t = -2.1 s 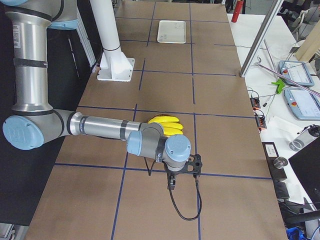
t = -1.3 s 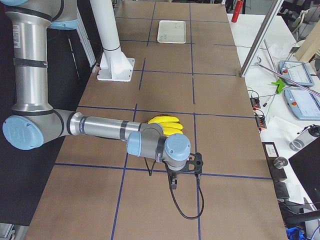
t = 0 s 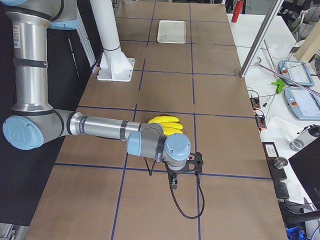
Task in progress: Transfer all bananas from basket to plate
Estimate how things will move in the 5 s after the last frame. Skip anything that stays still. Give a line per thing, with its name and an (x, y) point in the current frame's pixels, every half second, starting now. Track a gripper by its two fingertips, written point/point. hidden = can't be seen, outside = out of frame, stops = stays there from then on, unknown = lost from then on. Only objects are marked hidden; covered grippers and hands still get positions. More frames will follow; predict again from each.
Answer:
yellow banana: (163, 120) (163, 120) (163, 120) (163, 120) (163, 120) (163, 120) (163, 120) (163, 120) (164, 119) (166, 111) (169, 104)
robot's right gripper: (174, 163)/(173, 182) (179, 147)/(181, 166) (180, 133)/(184, 150) (180, 125)/(183, 142) (176, 109)/(178, 123) (164, 110)/(166, 123) (160, 110)/(162, 122) (157, 114)/(160, 124) (157, 116)/(159, 125) (158, 118)/(158, 122) (158, 110)/(159, 114)

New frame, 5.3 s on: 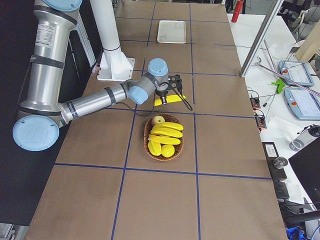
yellow banana: (170, 100) (173, 81) (177, 63) (176, 57) (174, 53) (172, 51) (172, 50) (172, 50) (174, 49) (177, 42) (179, 25)
robot's left gripper: outside (190, 10)/(190, 13) (191, 26)/(194, 27) (186, 36)/(191, 33) (178, 45)/(183, 42) (173, 52)/(178, 49) (172, 53)/(176, 51) (174, 53)/(175, 52) (175, 53)/(177, 52) (185, 43)/(187, 43) (183, 27)/(183, 28)
robot's right gripper: (162, 99)/(163, 104) (173, 80)/(174, 85) (172, 63)/(172, 67) (166, 52)/(166, 56) (164, 50)/(164, 54) (164, 49)/(164, 54) (164, 49)/(164, 53) (164, 48)/(165, 54) (164, 43)/(164, 55) (165, 44)/(165, 56) (170, 55)/(170, 67)

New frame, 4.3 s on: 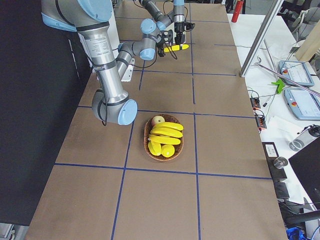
yellow banana: (177, 48) (179, 31) (178, 23) (175, 21) (174, 23) stops
robot's left gripper: (181, 49)/(182, 49) (186, 32)/(187, 33) (177, 22)/(178, 23) (176, 22)/(176, 23) (176, 21)/(178, 24) (175, 20)/(176, 23) (176, 16)/(178, 20) (177, 19)/(179, 23) (177, 21)/(179, 25) stops
robot's right gripper: (164, 43)/(164, 55) (169, 50)/(168, 62) (171, 61)/(171, 72) (172, 62)/(172, 74) (173, 64)/(172, 75) (171, 73)/(171, 85) (165, 92)/(167, 104) (161, 112)/(162, 127) (164, 116)/(165, 130) (162, 119)/(164, 130) (160, 123)/(162, 131)

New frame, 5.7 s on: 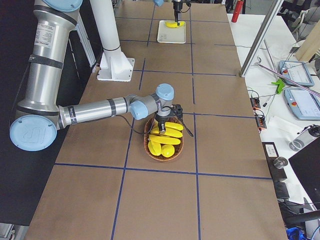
yellow banana: (166, 131) (167, 131) (167, 131) (167, 130) (172, 111) (177, 90) (182, 70) (177, 61) (171, 54) (168, 50) (170, 49)
robot's left gripper: (176, 22)/(179, 26) (177, 22)/(179, 26) (177, 23)/(179, 26) (177, 23)/(179, 26) (177, 23)/(179, 26) (176, 26)/(178, 29) (177, 37)/(180, 37) (174, 45)/(178, 42) (174, 48)/(178, 46) (170, 53)/(174, 51) (171, 55)/(172, 54)
robot's right gripper: (159, 126)/(161, 133) (159, 127)/(160, 134) (159, 128)/(160, 135) (161, 128)/(162, 133) (163, 119)/(164, 124) (170, 99)/(171, 104) (177, 68)/(177, 73) (166, 53)/(166, 58) (160, 49)/(161, 54) stops

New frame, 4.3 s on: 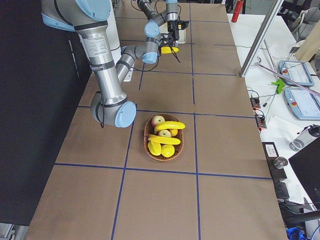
yellow banana: (167, 50) (169, 49) (171, 48) (173, 48) (174, 39) (174, 31) stops
robot's left gripper: (171, 52)/(175, 50) (171, 55)/(173, 54) (172, 54)/(173, 53) (178, 51)/(180, 51) (179, 38)/(180, 39) (177, 29)/(178, 30) (177, 27)/(178, 28) (177, 24)/(178, 28) (177, 21)/(179, 26) (177, 25)/(180, 30) (176, 28)/(179, 32)
robot's right gripper: (160, 48)/(160, 53) (159, 48)/(160, 53) (159, 45)/(160, 56) (158, 41)/(158, 53) (165, 49)/(164, 61) (167, 62)/(166, 74) (168, 63)/(167, 75) (167, 69)/(167, 81) (165, 92)/(167, 104) (159, 115)/(161, 129) (162, 127)/(160, 142)

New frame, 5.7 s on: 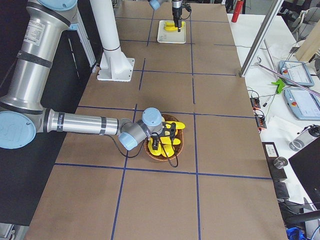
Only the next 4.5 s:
yellow banana: (165, 140) (166, 138) (167, 135) (166, 128) (179, 110) (181, 90) (180, 71) (177, 59) (172, 53) (172, 52)
robot's left gripper: (176, 28)/(179, 32) (176, 28)/(179, 32) (176, 28)/(179, 32) (176, 28)/(179, 33) (176, 29)/(179, 33) (174, 33)/(178, 36) (177, 38)/(181, 39) (176, 43)/(180, 41) (175, 50)/(180, 48) (175, 53)/(179, 51)
robot's right gripper: (159, 132)/(157, 146) (158, 132)/(157, 144) (159, 132)/(158, 138) (159, 126)/(159, 133) (167, 110)/(168, 117) (182, 89)/(183, 95) (177, 70)/(177, 76) (166, 57)/(167, 62) (164, 53)/(164, 58) (164, 52)/(164, 57)

